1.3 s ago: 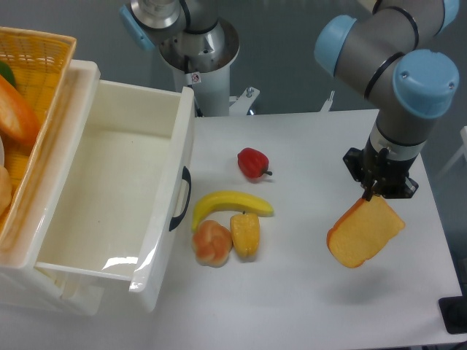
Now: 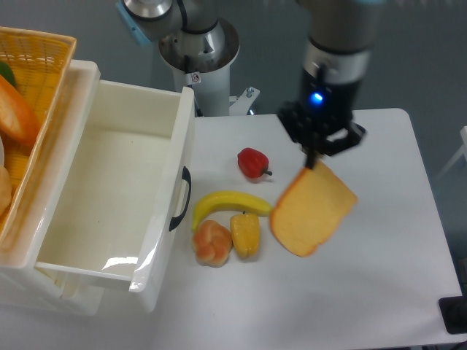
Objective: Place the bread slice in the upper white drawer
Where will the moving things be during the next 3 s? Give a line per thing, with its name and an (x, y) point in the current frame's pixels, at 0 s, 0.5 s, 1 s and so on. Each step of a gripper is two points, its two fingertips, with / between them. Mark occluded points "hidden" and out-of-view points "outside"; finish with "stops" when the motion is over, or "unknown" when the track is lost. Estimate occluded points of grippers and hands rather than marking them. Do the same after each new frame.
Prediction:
bread slice: (312, 209) (215, 179) (128, 155) (87, 172) (79, 183) stops
gripper: (315, 164)/(315, 164) (216, 127)/(216, 127) (126, 109)/(126, 109) (125, 122)/(88, 99) (138, 128)/(95, 103) (279, 142)/(232, 127) (371, 203)/(330, 183)

